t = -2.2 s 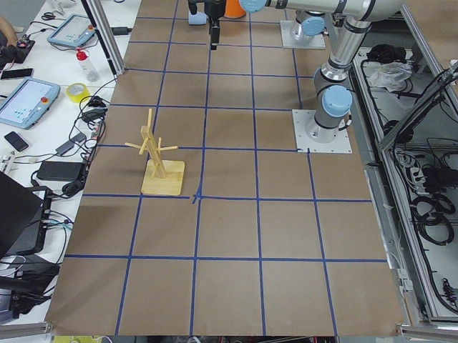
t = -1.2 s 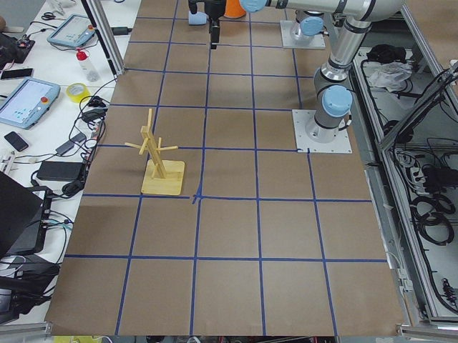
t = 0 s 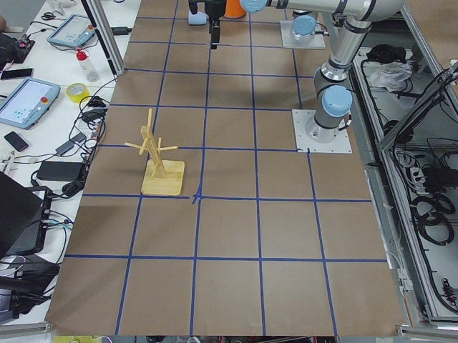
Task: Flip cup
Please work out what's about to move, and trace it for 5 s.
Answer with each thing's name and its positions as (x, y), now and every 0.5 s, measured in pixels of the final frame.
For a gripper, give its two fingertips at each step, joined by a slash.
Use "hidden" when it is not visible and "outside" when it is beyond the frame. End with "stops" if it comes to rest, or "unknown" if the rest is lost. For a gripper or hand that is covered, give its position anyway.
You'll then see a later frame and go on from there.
light blue cup: (198, 19) (198, 19) (198, 19) (198, 19) (198, 19) (198, 19) (198, 18) (198, 18) (195, 17) (193, 19) (191, 36)
robot's right gripper: (193, 3)/outside (191, 17)/(192, 9) (192, 21)/(193, 13) (193, 24)/(194, 16) (194, 26)/(194, 18) (193, 26)/(193, 18) (194, 27)/(193, 20) (194, 25)/(194, 23) (193, 22)/(192, 20) (190, 30)/(188, 27) (192, 44)/(187, 42)

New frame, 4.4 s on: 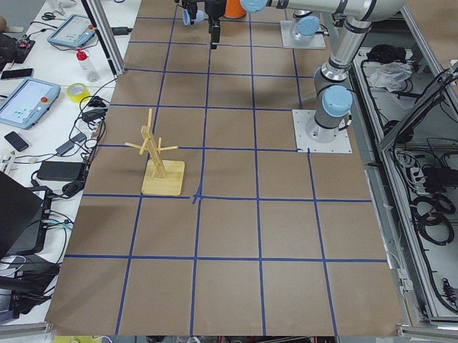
light blue cup: (193, 16) (191, 34) (192, 50) (199, 64) (201, 69) (203, 74) stops
robot's left gripper: (213, 50)/(211, 35) (213, 50)/(211, 35) (213, 50)/(210, 35) (213, 50)/(210, 35) (213, 50)/(210, 35) (213, 50)/(210, 35) (213, 50)/(210, 35) (213, 50)/(210, 36) (209, 55)/(206, 39) (203, 74)/(201, 59) (201, 82)/(199, 65)
robot's right gripper: (190, 28)/(188, 26) (191, 42)/(187, 40) (196, 59)/(191, 57) (202, 72)/(197, 72) (205, 77)/(200, 77) (206, 81)/(201, 80) (211, 84)/(198, 83) (211, 77)/(194, 76) (208, 49)/(192, 47) (204, 10)/(191, 4) outside

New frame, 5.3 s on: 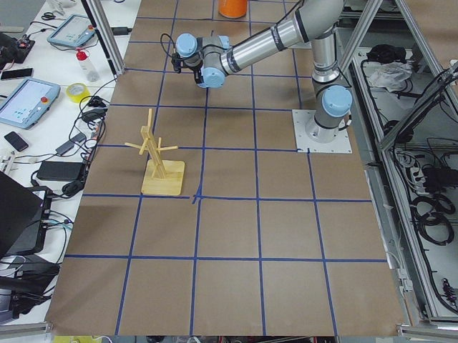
light blue cup: (203, 76) (203, 76) (203, 76) (197, 72) (189, 65) (182, 67) (176, 91) (174, 104) (175, 111) stops
robot's left gripper: (200, 80)/(198, 63) (205, 80)/(202, 62) (206, 82)/(203, 66) (204, 74)/(203, 69) (194, 55)/(193, 54) (176, 59)/(176, 58) (177, 82)/(177, 81) (175, 101)/(175, 101) (176, 104)/(176, 103) (178, 107)/(178, 106) (178, 109)/(179, 104)

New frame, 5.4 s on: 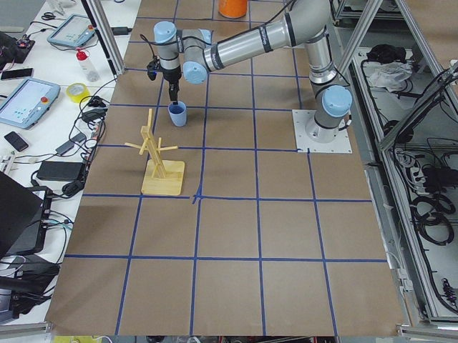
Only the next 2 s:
robot's left gripper: (176, 103)/(177, 91) (183, 73)/(186, 59) (204, 52)/(207, 39) (214, 49)/(216, 36) (216, 49)/(218, 36)

